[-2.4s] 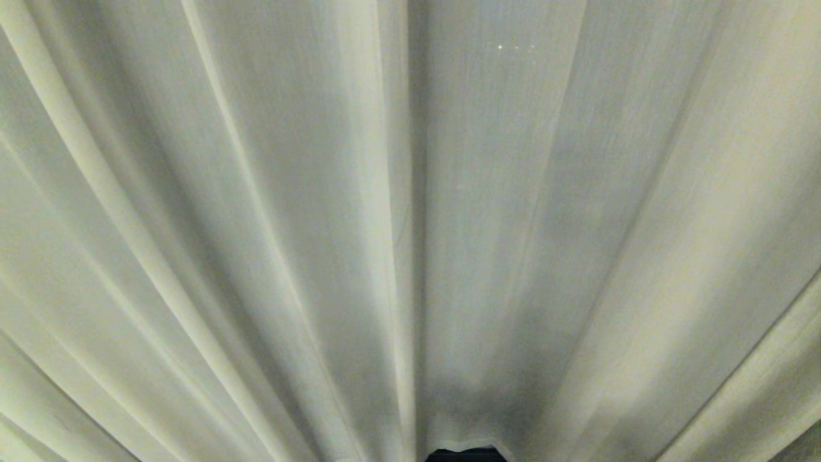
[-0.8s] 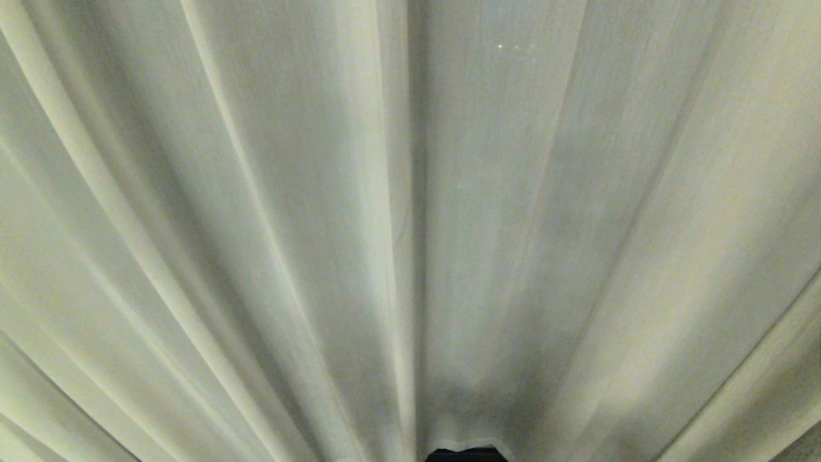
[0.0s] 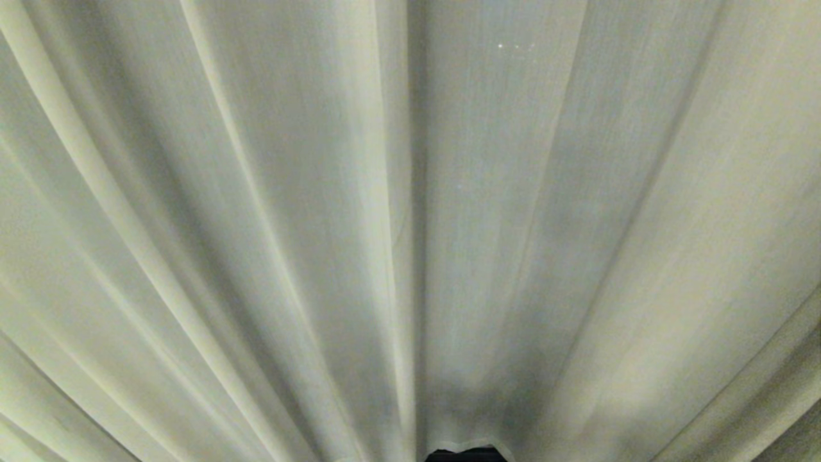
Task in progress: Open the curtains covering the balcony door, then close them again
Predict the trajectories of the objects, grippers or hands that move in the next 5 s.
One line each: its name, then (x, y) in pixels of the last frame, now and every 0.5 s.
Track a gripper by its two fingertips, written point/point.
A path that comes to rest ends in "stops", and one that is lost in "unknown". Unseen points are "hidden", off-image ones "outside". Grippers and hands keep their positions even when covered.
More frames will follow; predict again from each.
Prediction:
thick beige curtain: (768, 406) (769, 412) (772, 412) (757, 376) (733, 319) (715, 283) (699, 264) (681, 256) (668, 251) (661, 247) (661, 246)
robot's right gripper: outside outside outside outside outside outside outside outside (580, 11)/(584, 10) (554, 23)/(557, 22) (558, 28)/(561, 27)

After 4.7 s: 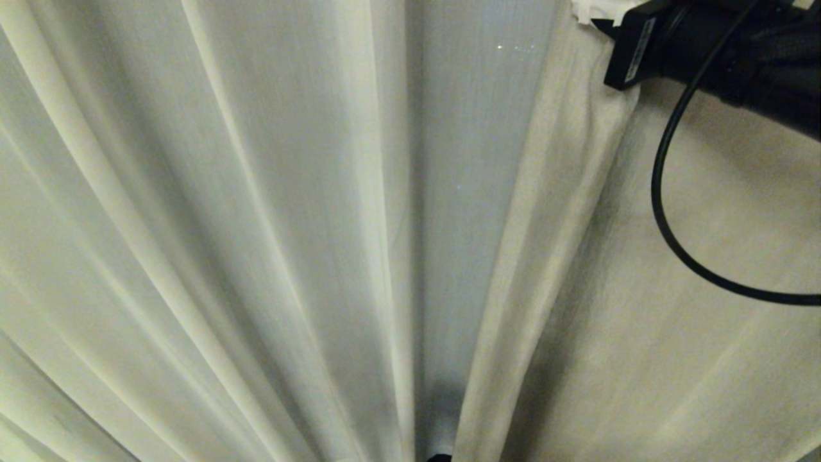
thick beige curtain: (659, 246) (662, 246) (668, 246) (672, 244) (662, 240) (641, 233) (582, 226) (522, 219) (467, 214) (433, 220) (420, 226)
robot's right gripper: (552, 28)/(556, 26) (569, 30)/(573, 29) (600, 31)/(604, 30) (591, 39)/(636, 22) (602, 92)/(672, 61) (664, 192)/(744, 146) (752, 318)/outside (816, 347)/outside outside outside outside

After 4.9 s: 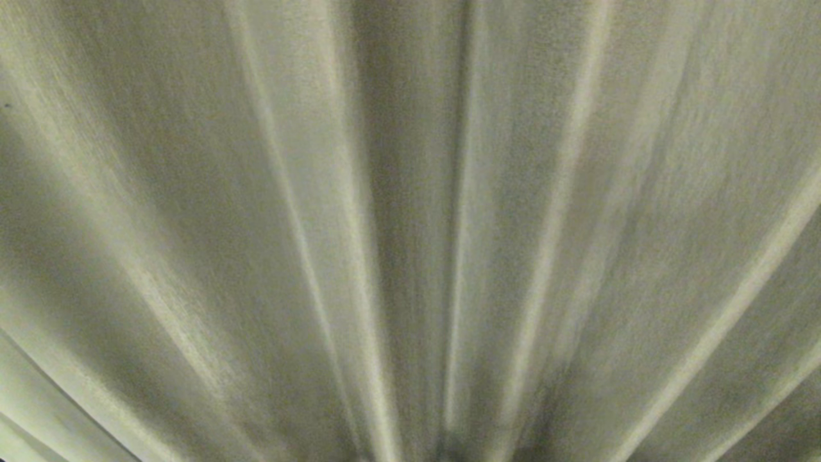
thick beige curtain: (421, 226) (414, 229) (413, 230) (413, 230) (413, 230) (414, 229) (417, 228) (424, 225) (430, 222) (455, 220) (502, 219)
thick beige curtain: hidden hidden hidden hidden hidden (12, 451) (26, 437) (42, 417) (58, 397) (80, 358) (110, 297)

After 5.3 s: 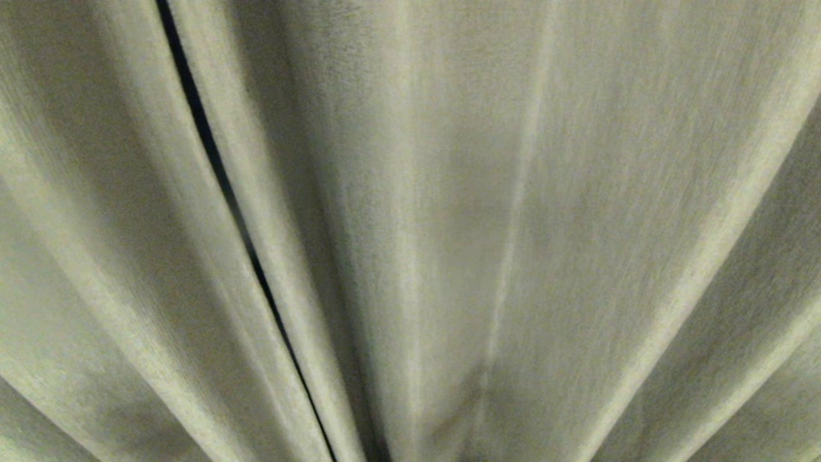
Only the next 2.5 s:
thick beige curtain: (534, 218) (592, 227) (607, 229) (614, 229) stops
thick beige curtain: (130, 257) (183, 237) (196, 233) (204, 233) stops

